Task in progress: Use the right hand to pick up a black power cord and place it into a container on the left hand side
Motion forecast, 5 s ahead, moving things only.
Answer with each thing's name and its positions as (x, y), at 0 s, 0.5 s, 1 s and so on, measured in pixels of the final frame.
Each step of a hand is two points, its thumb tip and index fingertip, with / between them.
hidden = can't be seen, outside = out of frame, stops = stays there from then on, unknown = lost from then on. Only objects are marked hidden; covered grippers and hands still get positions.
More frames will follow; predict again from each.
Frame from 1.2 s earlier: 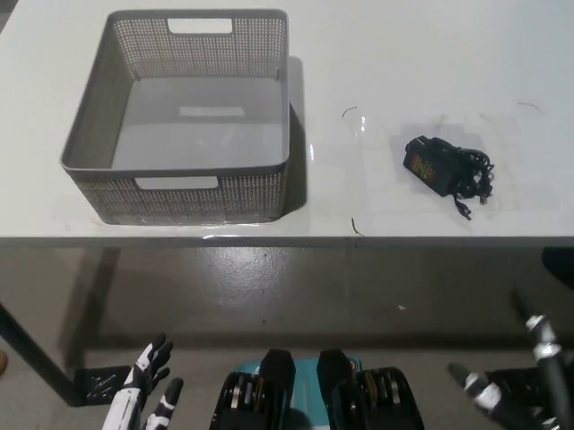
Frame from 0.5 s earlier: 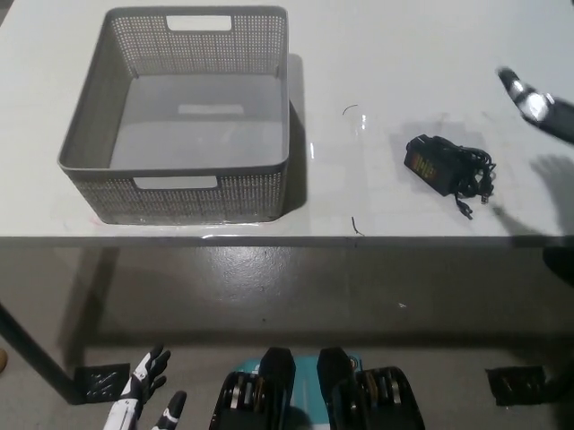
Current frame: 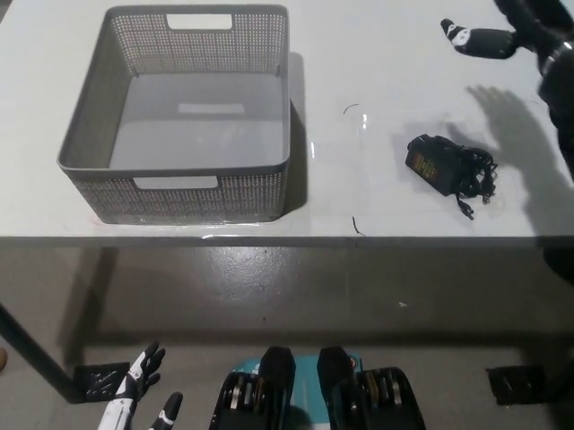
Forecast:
black power adapter with cord: (450, 169) (450, 169) (450, 169) (450, 169) (450, 169) (450, 169) (444, 169) (457, 153) (447, 124) (417, 48) hidden
left robot hand: (178, 395)/(155, 344) (166, 392)/(143, 340) (164, 390)/(137, 334) (165, 377)/(139, 321) (164, 372)/(138, 316) (165, 368)/(139, 310) (166, 362)/(141, 304) (163, 356)/(141, 298) (160, 351)/(138, 292) (157, 350)/(135, 290) (173, 368)/(150, 309)
right robot hand: (443, 22)/(471, 0) (420, 82)/(439, 35) (405, 110)/(428, 62) (411, 113)/(433, 64) (416, 127)/(435, 86) (421, 158)/(437, 124) (407, 174)/(427, 138) (425, 158)/(436, 121) (415, 127)/(429, 89) (378, 48)/(400, 27) outside

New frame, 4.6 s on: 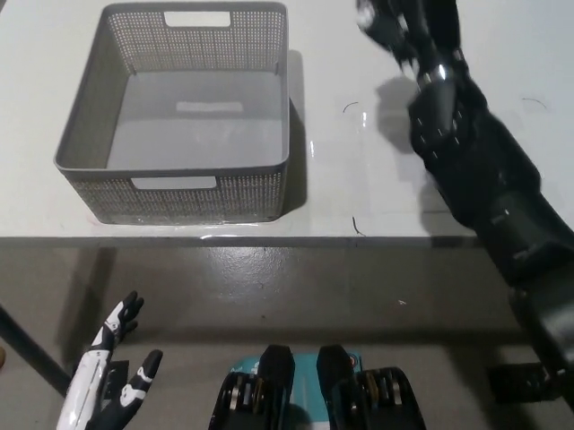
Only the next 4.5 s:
black power adapter with cord: (404, 9) hidden hidden (188, 46) (229, 111) (242, 154) stops
left robot hand: (157, 352)/(135, 293) (177, 372)/(153, 314) (203, 377)/(184, 317) (225, 379)/(213, 316) (239, 377)/(228, 309) (250, 379)/(238, 309) (254, 382)/(240, 314) (255, 383)/(239, 319) (246, 380)/(230, 318) (181, 349)/(185, 297)
right robot hand: (361, 7)/(384, 0) outside outside (149, 48)/(172, 1) (170, 65)/(205, 1) (187, 41)/(241, 0) (240, 8)/(306, 0) (352, 99)/(412, 15) (448, 343)/(499, 271) (396, 413)/(422, 350)

